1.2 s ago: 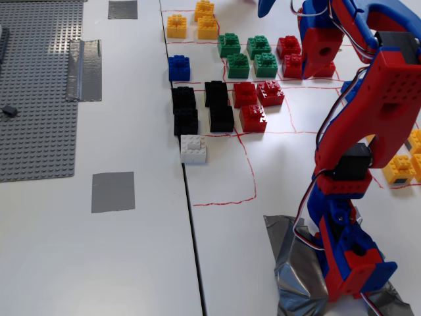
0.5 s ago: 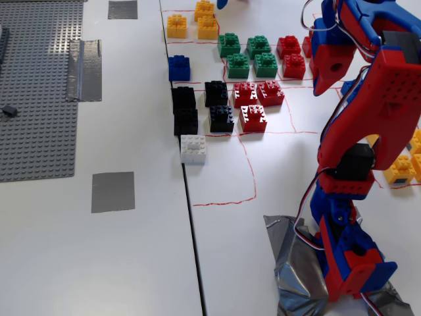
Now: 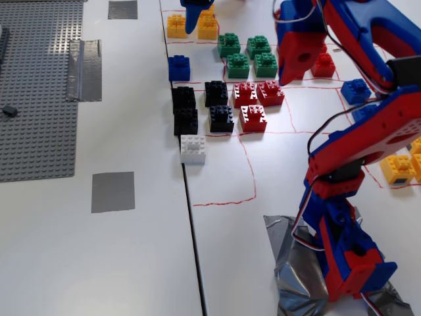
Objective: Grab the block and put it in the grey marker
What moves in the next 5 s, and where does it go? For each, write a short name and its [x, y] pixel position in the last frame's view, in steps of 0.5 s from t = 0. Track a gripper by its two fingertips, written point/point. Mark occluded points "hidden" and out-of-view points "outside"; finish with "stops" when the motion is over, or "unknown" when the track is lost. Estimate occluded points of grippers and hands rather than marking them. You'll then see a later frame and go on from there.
white block: [193, 149] [193, 149] [193, 149] [193, 149] [193, 149] [193, 149] [193, 148] [177, 138] [146, 122] [129, 123] [118, 151]
blue block: [179, 68] [179, 68] [179, 68] [179, 68] hidden hidden hidden hidden [182, 61] [182, 51] hidden
right gripper: [280, 83]/[282, 86] [243, 119]/[246, 122] [218, 138]/[222, 143] [201, 147]/[206, 153] [194, 146]/[205, 161] [189, 148]/[201, 166] [184, 146]/[197, 166] [168, 132]/[184, 152] [137, 113]/[161, 135] [113, 117]/[147, 134] [101, 148]/[137, 159]
left gripper: [187, 32]/[189, 34] [183, 53]/[186, 56] [179, 67]/[183, 70] [175, 76]/[180, 80] [172, 73]/[185, 77] [172, 70]/[187, 75] [172, 68]/[188, 72] [172, 65]/[189, 69] [173, 57]/[191, 61] [174, 43]/[192, 47] [183, 32]/[199, 36]

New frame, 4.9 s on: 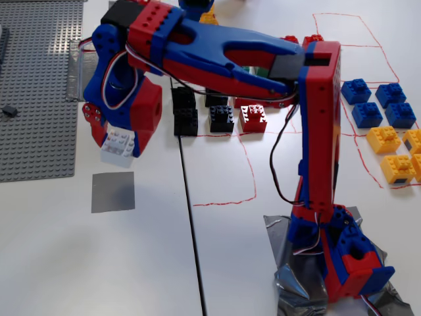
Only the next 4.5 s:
white block: [118, 148] [118, 161] [117, 174] [117, 185] [117, 190] stops
right gripper: [101, 146]/[137, 157] [101, 158]/[136, 169] [101, 169]/[134, 181] [100, 179]/[134, 191] [101, 178]/[132, 186] [116, 151]/[123, 155] [143, 99]/[149, 105] [226, 61]/[230, 66] [291, 62]/[294, 65] [303, 78]/[305, 80]
left gripper: [183, 32]/[199, 36] outside outside outside outside outside outside outside [214, 4]/[217, 5] [253, 14]/[255, 16]

